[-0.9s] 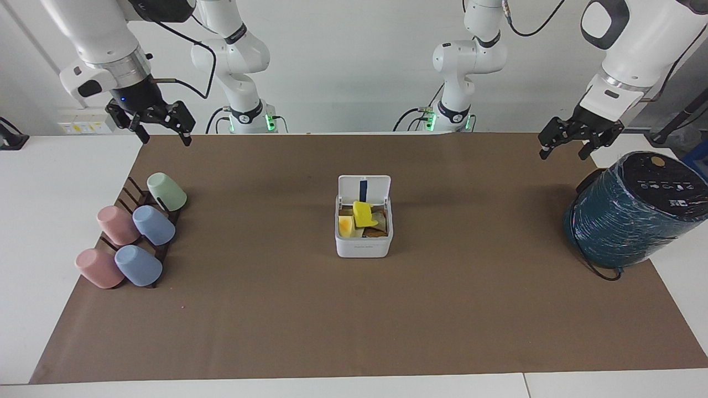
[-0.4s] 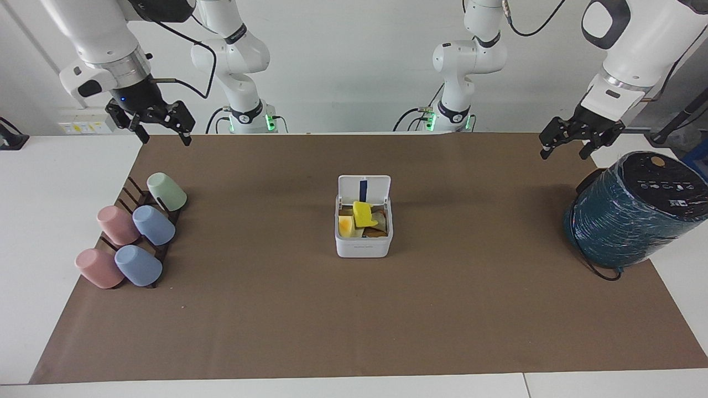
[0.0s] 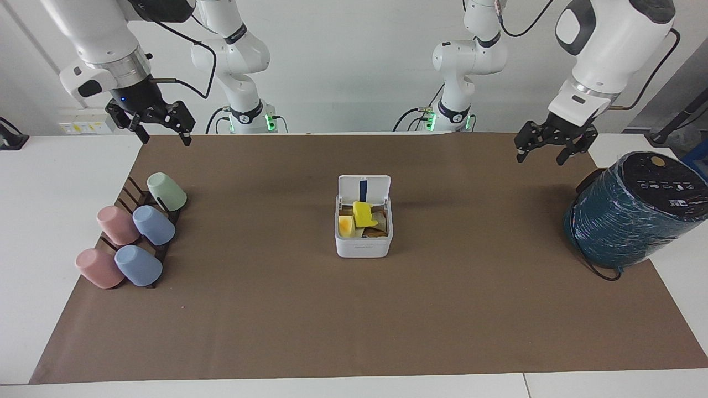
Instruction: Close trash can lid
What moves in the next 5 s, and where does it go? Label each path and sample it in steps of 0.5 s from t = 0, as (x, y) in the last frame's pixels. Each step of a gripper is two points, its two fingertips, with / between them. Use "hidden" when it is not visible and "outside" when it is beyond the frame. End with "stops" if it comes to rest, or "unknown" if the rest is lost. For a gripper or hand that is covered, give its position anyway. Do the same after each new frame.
white trash can lid: (364, 190) (364, 190) (364, 190) (364, 192) (364, 200) (363, 210) stops
robot's left gripper: (524, 160)/(561, 162) (449, 163)/(484, 166) (406, 164)/(422, 167) (382, 177)/(382, 177) (377, 200)/(377, 200) (372, 219)/(372, 219) (363, 234)/(363, 234) (362, 227)/(367, 228) (399, 213)/(421, 213) (469, 215)/(503, 215) (534, 195)/(569, 194)

